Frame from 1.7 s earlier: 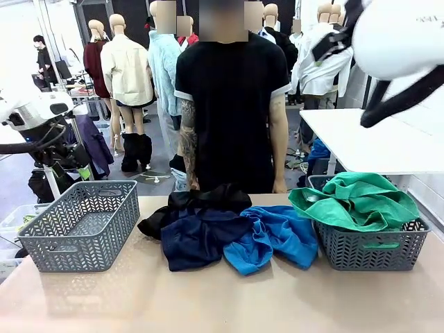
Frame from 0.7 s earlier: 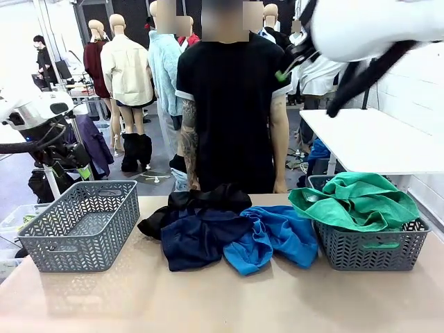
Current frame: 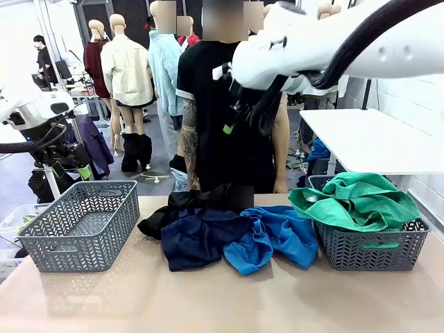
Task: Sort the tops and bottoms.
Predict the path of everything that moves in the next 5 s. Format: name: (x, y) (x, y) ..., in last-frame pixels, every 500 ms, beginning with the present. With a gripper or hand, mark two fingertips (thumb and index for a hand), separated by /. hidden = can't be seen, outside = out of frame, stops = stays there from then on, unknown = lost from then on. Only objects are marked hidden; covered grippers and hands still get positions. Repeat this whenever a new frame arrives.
black garment: (196, 210) (196, 210) (196, 210) (196, 210) (196, 210) (196, 210) (196, 208) (205, 194) (221, 165) (261, 115) (247, 112)
robot's right gripper: (242, 121)/(227, 133) (221, 152)/(208, 162) (222, 181)/(211, 191) (224, 184)/(214, 197) (223, 184)/(214, 196) (220, 190)/(217, 194) (217, 190)/(217, 191) (227, 149)/(226, 149) (241, 76)/(241, 77) outside outside

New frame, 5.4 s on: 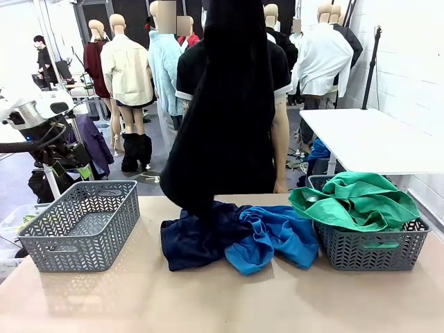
black garment: (225, 119) (258, 99) (259, 109) (240, 104) (252, 108) (248, 110) (251, 106) (263, 109) (259, 105) (261, 104) (292, 99)
hand on the left: (199, 195)/(195, 203) (197, 195)/(193, 203) (191, 196)/(187, 204) (183, 198)/(179, 206) (183, 197)/(179, 205) (188, 195)/(184, 203) (192, 194)/(188, 201) (188, 194)/(183, 202) (188, 194)/(184, 201) (190, 194)/(186, 201) (194, 194)/(189, 201)
hand on the right: (275, 193)/(280, 200) (291, 181)/(298, 185) (339, 134)/(350, 140) (333, 121)/(345, 126) (331, 123)/(342, 129) (334, 123)/(345, 129) (335, 123)/(345, 129) (329, 125)/(340, 131) (330, 126)/(341, 133) stops

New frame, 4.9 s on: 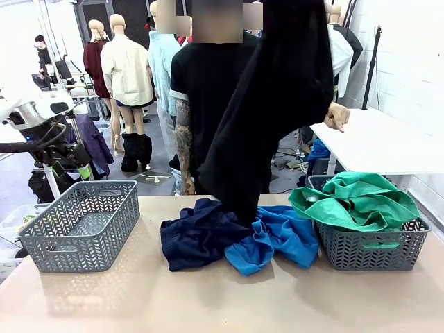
black garment: (271, 105) (351, 93) (398, 108) (377, 122) (368, 142) (350, 172) (352, 184) (352, 184) (351, 188) stops
hand on the right: (334, 126)/(343, 132) (334, 125)/(344, 131) (334, 125)/(344, 131) (332, 125)/(343, 132) (332, 126)/(341, 133) (332, 126)/(342, 133) (333, 127)/(343, 134) (332, 128)/(343, 135) (331, 130)/(342, 137) (329, 135)/(338, 145) (302, 172)/(309, 179)
robot's right gripper: outside outside outside outside (377, 37)/(375, 37) (357, 103)/(355, 104) (365, 148)/(362, 148) (383, 139)/(364, 143) (415, 83)/(382, 95) (415, 87)/(382, 100) (415, 87)/(382, 100)

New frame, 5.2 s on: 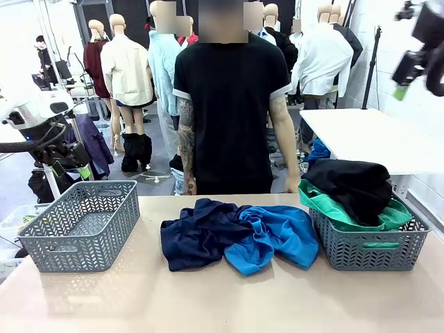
hand on the right: (287, 192)/(293, 198) (273, 193)/(280, 200) stops
robot's left gripper: (87, 176)/(63, 174) (87, 176)/(63, 173) (112, 169)/(92, 163) (190, 166)/(177, 156) (190, 165)/(177, 155) (235, 179)/(226, 171) (256, 204)/(250, 197) (268, 219)/(262, 208) (264, 223)/(261, 210) (265, 224)/(263, 215) (266, 221)/(265, 219)
robot's right gripper: (432, 87)/(397, 99) outside outside stops

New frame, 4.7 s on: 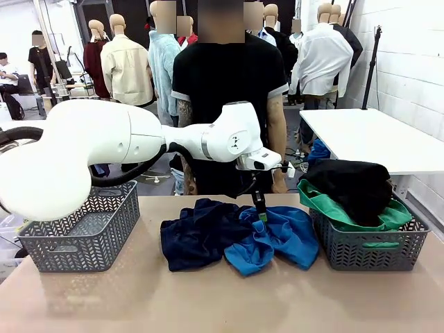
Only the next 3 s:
bright blue garment: (272, 238) (274, 239) (272, 232) (253, 200) (212, 145) (175, 115) (165, 117)
robot's left gripper: (265, 222)/(264, 216) (266, 221)/(266, 219) (270, 208)/(269, 207) (257, 164)/(256, 162) (212, 88)/(211, 87) (158, 49)/(156, 47) (165, 53)/(163, 52)

